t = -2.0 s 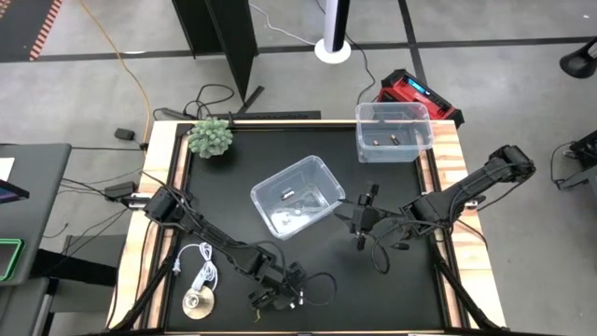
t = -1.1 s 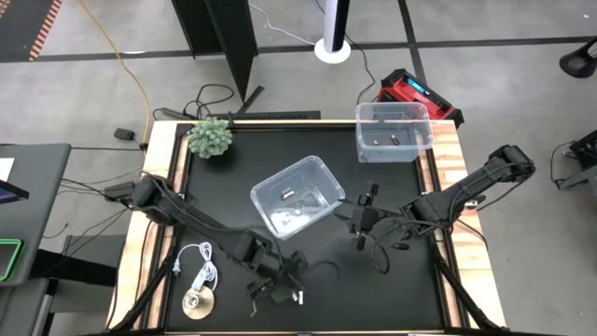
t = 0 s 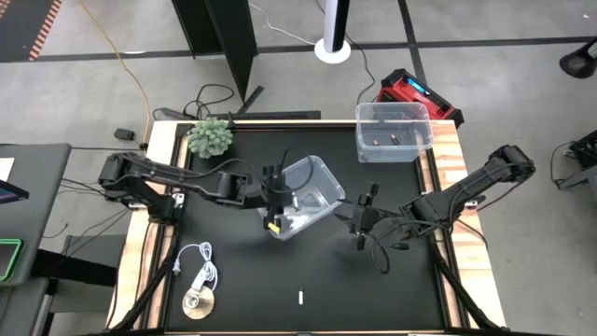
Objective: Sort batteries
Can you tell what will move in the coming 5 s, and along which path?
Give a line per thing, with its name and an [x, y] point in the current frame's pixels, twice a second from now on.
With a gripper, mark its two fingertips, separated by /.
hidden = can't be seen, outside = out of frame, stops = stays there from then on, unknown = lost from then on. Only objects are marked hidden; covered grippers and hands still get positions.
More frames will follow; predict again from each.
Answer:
silver battery: [300, 298] [300, 298] [300, 298] [300, 298] [300, 298] [302, 274] [303, 251] [303, 227] [296, 202] [291, 198] [291, 198]
left gripper: [293, 211]/[296, 197] [291, 261]/[302, 248] [292, 275]/[303, 264] [293, 288]/[304, 280] [294, 301]/[305, 296] [296, 277]/[304, 272] [298, 253]/[303, 249] [299, 229]/[301, 223] [291, 206]/[293, 197] [273, 204]/[276, 189] [255, 204]/[258, 191]
right gripper: [334, 214]/[339, 200] [334, 214]/[339, 200] [334, 214]/[339, 200] [334, 214]/[339, 200] [334, 214]/[339, 200] [334, 212]/[338, 198] [333, 210]/[338, 196] [333, 209]/[338, 194] [334, 207]/[338, 192] [338, 197]/[341, 185] [341, 197]/[341, 189]

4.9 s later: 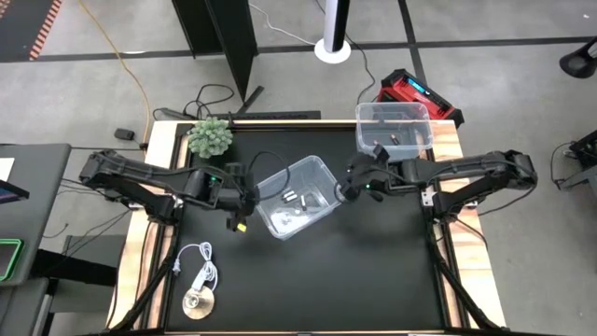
silver battery: [303, 203] [303, 202] [303, 201] [300, 199] [292, 202] [288, 204] stops
silver battery: [291, 198] [291, 198] [290, 198] [287, 200] [282, 206] [278, 210] stops
clear plastic bin with silver batteries: [298, 197] [298, 196] [298, 195] [297, 194] [292, 197] [288, 199] stops
left gripper: [255, 205]/[258, 191] [254, 200]/[256, 190] [253, 194]/[255, 189] [256, 197]/[257, 193] [260, 206]/[261, 202] [260, 212]/[261, 209] [258, 214]/[259, 211] [254, 211]/[255, 207] [247, 199]/[248, 196] stops
right gripper: [341, 196]/[342, 187] [337, 203]/[338, 196] [333, 211]/[334, 206] [328, 210]/[329, 206] [322, 205]/[323, 201] [319, 204]/[320, 201] [320, 205]/[321, 201] [331, 201]/[332, 196] [352, 172]/[354, 164] [352, 152]/[359, 147] [352, 140]/[363, 137]

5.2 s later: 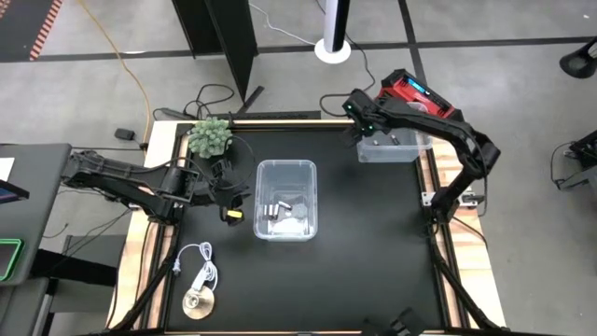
clear plastic bin with black batteries: [394, 132] [392, 132] [381, 135] [365, 137] [359, 162] [354, 185] [350, 193] [348, 198] stops
right gripper: [352, 141]/[364, 138] [356, 141]/[361, 139] [353, 155]/[356, 152] [349, 175]/[352, 172] [348, 198]/[350, 194] [347, 222]/[348, 218] [348, 232]/[349, 228] [349, 238]/[349, 234] [349, 239]/[349, 233] [351, 236]/[351, 227] [355, 226]/[355, 219]

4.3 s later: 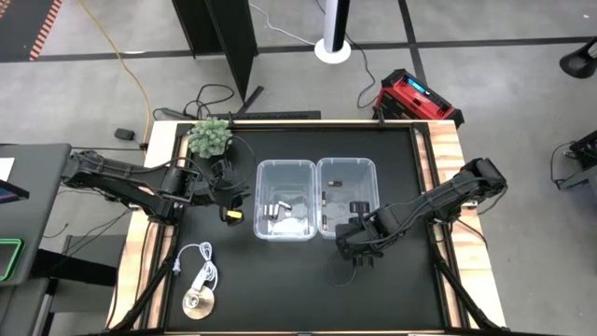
left gripper: [249, 196]/[250, 193] [247, 195]/[248, 192] [245, 194]/[245, 191] [243, 193]/[243, 190] [239, 195]/[239, 192] [236, 197]/[236, 194] stops
right gripper: [349, 241]/[349, 231] [353, 230]/[353, 222] [358, 219]/[358, 214] [362, 208]/[362, 205] [368, 207]/[368, 205] [374, 207]/[374, 204] stops

